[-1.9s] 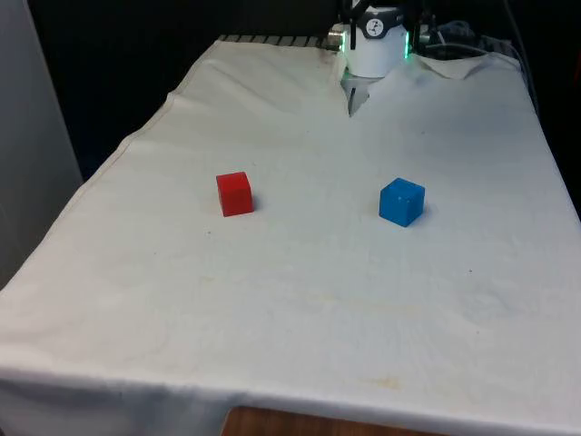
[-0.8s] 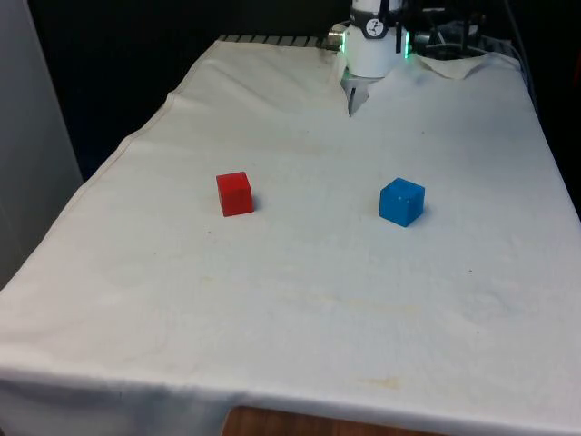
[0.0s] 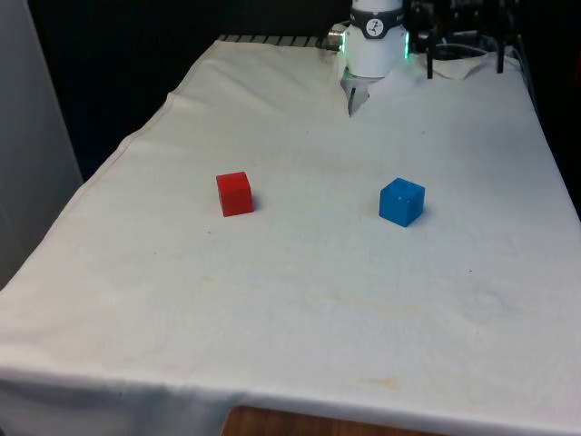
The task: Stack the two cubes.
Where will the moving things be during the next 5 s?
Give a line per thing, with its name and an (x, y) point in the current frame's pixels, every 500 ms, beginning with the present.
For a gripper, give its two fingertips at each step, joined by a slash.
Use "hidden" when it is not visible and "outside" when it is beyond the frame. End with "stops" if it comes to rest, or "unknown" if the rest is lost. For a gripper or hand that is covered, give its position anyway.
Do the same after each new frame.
black robot gripper: (429, 77)/(499, 72) (441, 84)/(513, 79) (440, 104)/(510, 103) (436, 140)/(505, 140) (425, 149)/(491, 154) (419, 150)/(483, 159) (413, 152)/(475, 164) (409, 154)/(469, 170) (404, 161)/(463, 178) (387, 171)/(444, 188) (375, 185)/(431, 201)

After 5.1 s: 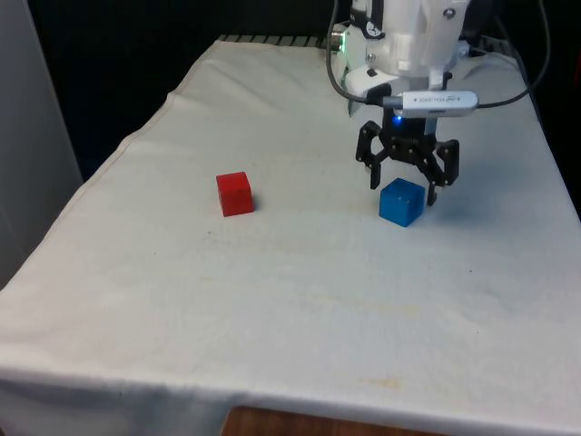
blue cube: (402, 202) (402, 202) (399, 202) (395, 179) (392, 156) (381, 130) (351, 128) (326, 132) (300, 136) (277, 141) (256, 148)
black robot gripper: (374, 188)/(430, 204) (372, 196)/(427, 213) (380, 201)/(415, 215) (378, 179)/(414, 193) (375, 157)/(412, 171) (364, 130)/(400, 144) (335, 127)/(371, 143) (310, 130)/(345, 146) (285, 133)/(319, 150) (262, 137)/(295, 155) (243, 142)/(272, 162)

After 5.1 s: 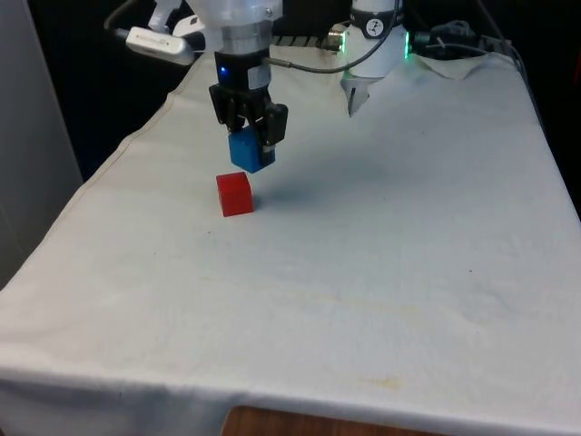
blue cube: (251, 149) (229, 152) (230, 155) (231, 158) (231, 162) (233, 169) stops
black robot gripper: (239, 143)/(267, 163) (218, 144)/(243, 167) (219, 147)/(243, 170) (220, 150)/(243, 173) (221, 153)/(243, 176) (224, 159)/(245, 183) (218, 154)/(251, 183) (214, 148)/(249, 168) (221, 125)/(259, 142) (227, 101)/(270, 116) (237, 84)/(285, 96)

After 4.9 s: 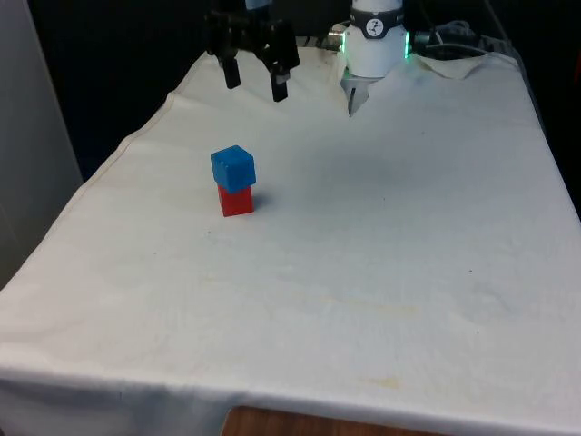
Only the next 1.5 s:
black robot gripper: (233, 86)/(281, 99) (251, 74)/(304, 85) (275, 58)/(331, 65) (294, 52)/(353, 57)

